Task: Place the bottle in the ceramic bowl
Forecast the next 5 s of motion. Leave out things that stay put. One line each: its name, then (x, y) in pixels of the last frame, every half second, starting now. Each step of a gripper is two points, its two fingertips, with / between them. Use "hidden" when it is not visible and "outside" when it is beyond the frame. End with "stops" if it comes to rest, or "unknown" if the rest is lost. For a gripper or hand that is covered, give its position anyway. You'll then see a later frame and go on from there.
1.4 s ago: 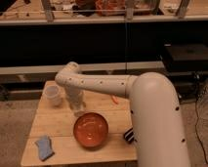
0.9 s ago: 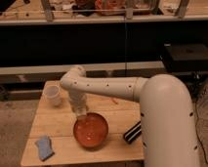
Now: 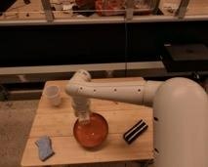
clear plastic bottle: (83, 111) (84, 113) (84, 114) (85, 114) (85, 115) (86, 116) stops
robot gripper: (77, 114)/(88, 112) (78, 116)/(89, 115) (79, 117)/(90, 115) (79, 118)/(90, 116) (80, 118)/(91, 117) (80, 119)/(92, 117) stops

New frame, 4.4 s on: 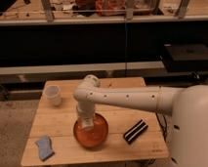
clear plastic bottle: (86, 117) (85, 117) (85, 117) (85, 117) (85, 117) (85, 117) (84, 116) (84, 116) (83, 116) (84, 119) (89, 125)
robot gripper: (81, 120)/(92, 118) (80, 120)/(92, 118) (79, 120)/(92, 118) (79, 120)/(92, 118) (79, 120)/(92, 118) (79, 120)/(92, 118) (79, 120)/(92, 118) (78, 120)/(93, 118) (77, 120)/(94, 118) stops

